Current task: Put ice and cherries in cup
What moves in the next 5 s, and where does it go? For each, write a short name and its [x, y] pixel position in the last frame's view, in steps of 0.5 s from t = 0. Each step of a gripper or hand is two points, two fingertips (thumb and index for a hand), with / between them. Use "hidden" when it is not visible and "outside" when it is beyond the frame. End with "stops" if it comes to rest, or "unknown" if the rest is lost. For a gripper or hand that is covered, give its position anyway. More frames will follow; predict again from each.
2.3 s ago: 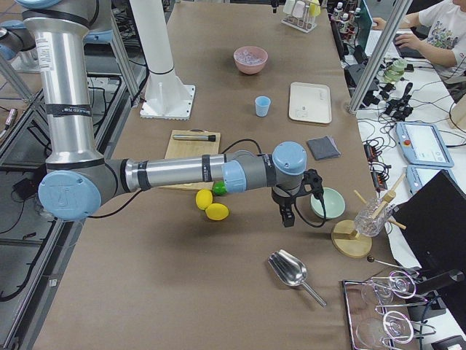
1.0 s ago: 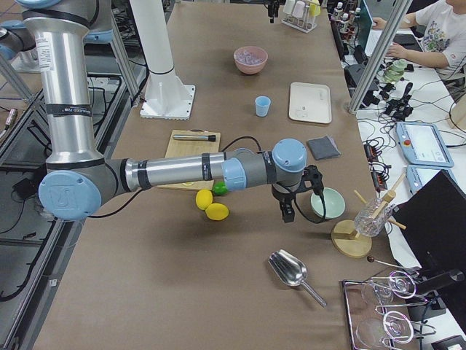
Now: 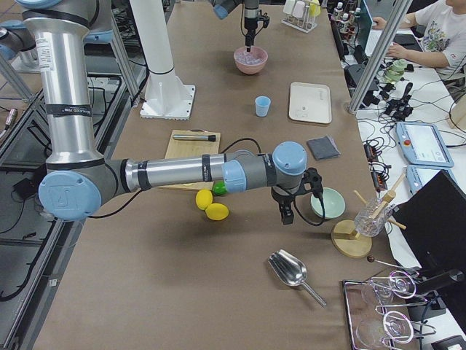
first ice cube: [244, 57] [244, 57] [244, 57] [244, 57] [244, 57] [246, 56] [249, 54] [252, 55] [253, 71] [254, 87] [256, 97]
human hand on the left: [373, 28]/[371, 22] [373, 28]/[371, 22] [374, 28]/[373, 23] [390, 31]/[388, 30] [405, 35]/[403, 37] [408, 36]/[406, 39] [403, 36]/[401, 39] [400, 37]/[397, 39] [403, 37]/[400, 39] [407, 37]/[403, 40] [409, 37]/[404, 40]
robot's left gripper: [250, 47]/[247, 54] [247, 52]/[243, 59] [246, 52]/[243, 58] [245, 52]/[242, 59] [245, 53]/[243, 59] [244, 54]/[243, 58] [245, 55]/[244, 56] [254, 55]/[253, 57] [259, 78]/[259, 79] [255, 96]/[254, 99] [257, 97]/[256, 99]

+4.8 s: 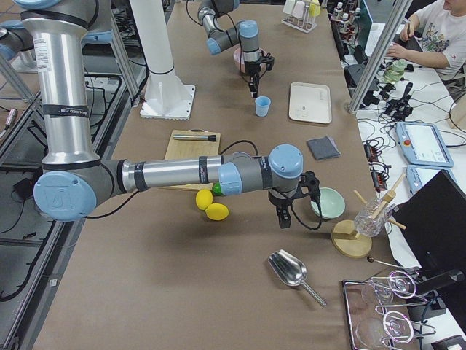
first ice cube: [255, 96] [258, 97] [262, 99] [265, 100] hidden hidden hidden hidden hidden hidden hidden
robot's left gripper: [256, 97]/[255, 99] [260, 97]/[259, 99] [264, 100]/[263, 102] [267, 98]/[265, 101] [268, 73]/[265, 80] [259, 52]/[257, 59] [257, 51]/[255, 59] [258, 53]/[256, 61] [257, 55]/[255, 63] [255, 56]/[254, 63] [254, 58]/[252, 65]

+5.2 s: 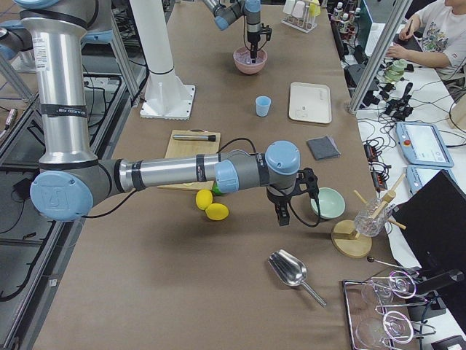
second ice cube: [251, 63] [251, 63] [251, 63] [251, 63] [255, 65] [263, 69] [269, 75] [268, 84] [266, 93] [265, 99] hidden
robot's left gripper: [254, 59]/[252, 64] [252, 61]/[251, 64] [252, 60]/[250, 65] [250, 63]/[250, 65] [256, 56]/[255, 58] [265, 60]/[264, 62] [272, 79]/[271, 81] [269, 88]/[269, 90] [266, 96]/[265, 99] [266, 97]/[265, 100] [269, 81]/[267, 89]
robot's right gripper: [276, 197]/[282, 221] [276, 196]/[281, 221] [275, 196]/[281, 220] [274, 196]/[280, 220] [275, 195]/[280, 219] [274, 195]/[279, 220] [272, 195]/[277, 220] [267, 199]/[271, 224] stops

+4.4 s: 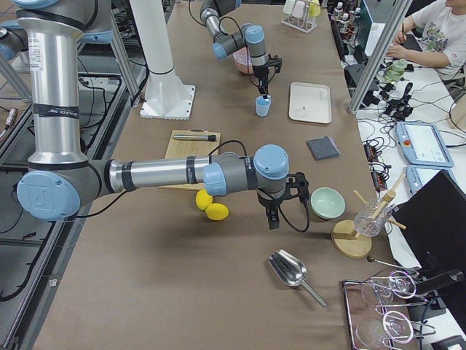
third ice cube: [247, 63] [247, 63] [247, 63] [247, 63] [247, 63] [247, 63] [247, 63] [247, 63] [249, 62] [257, 64] [270, 82]
robot's left gripper: [266, 97]/[265, 100] [269, 87]/[266, 96] [263, 63]/[262, 71] [256, 55]/[255, 64] [252, 53]/[251, 62] [249, 56]/[248, 65] [248, 58]/[246, 66] [247, 62]/[246, 66] [247, 59]/[246, 63] [261, 61]/[259, 66] [272, 79]/[270, 84]
robot's right gripper: [269, 199]/[273, 224] [269, 199]/[273, 224] [273, 197]/[277, 221] [278, 194]/[284, 218] [277, 195]/[283, 219] [276, 196]/[282, 220] [276, 195]/[282, 220] [275, 196]/[280, 221] [274, 197]/[280, 221] [275, 196]/[280, 220] [274, 199]/[278, 224]

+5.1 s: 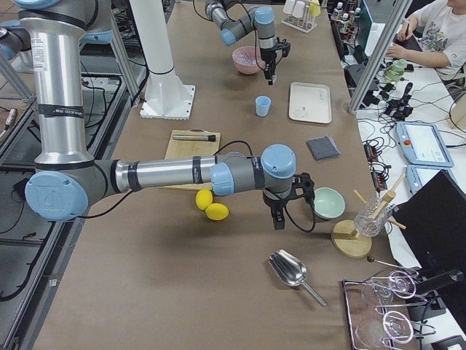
third ice cube: [271, 84] [267, 91] [263, 99] [262, 103] hidden hidden hidden hidden hidden hidden hidden
robot's left gripper: [272, 81]/[270, 85] [266, 94]/[263, 99] [265, 97]/[262, 102] [266, 98]/[263, 104] [270, 92]/[265, 101] [278, 71]/[274, 79] [280, 54]/[277, 61] stops
robot's right gripper: [273, 200]/[278, 225] [270, 209]/[274, 234] [271, 209]/[274, 233] [272, 207]/[276, 232] [273, 203]/[278, 228] [278, 180]/[283, 204] [286, 149]/[290, 169] [287, 140]/[290, 156] [280, 145]/[283, 160] [275, 154]/[279, 168] [275, 157]/[279, 171]

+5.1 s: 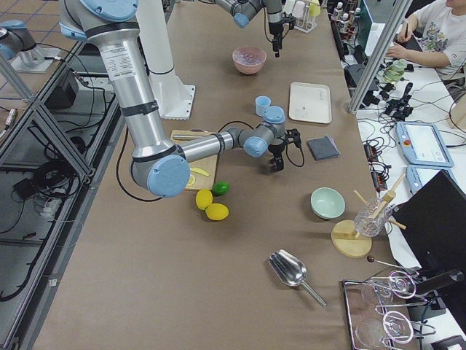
dark red cherries: [274, 164] [274, 164] [274, 164] [274, 163] [275, 157] [276, 132] [274, 114] [269, 101] [265, 94] [264, 97] [263, 101]
robot's right gripper: [275, 157]/[280, 171] [275, 158]/[279, 172] [274, 159]/[278, 173] [275, 161]/[278, 170] [276, 160]/[277, 165] [278, 142]/[279, 146] [275, 105]/[276, 109] [269, 95]/[269, 98] [268, 93]/[268, 97] [267, 95]/[267, 99] [264, 93]/[265, 101]

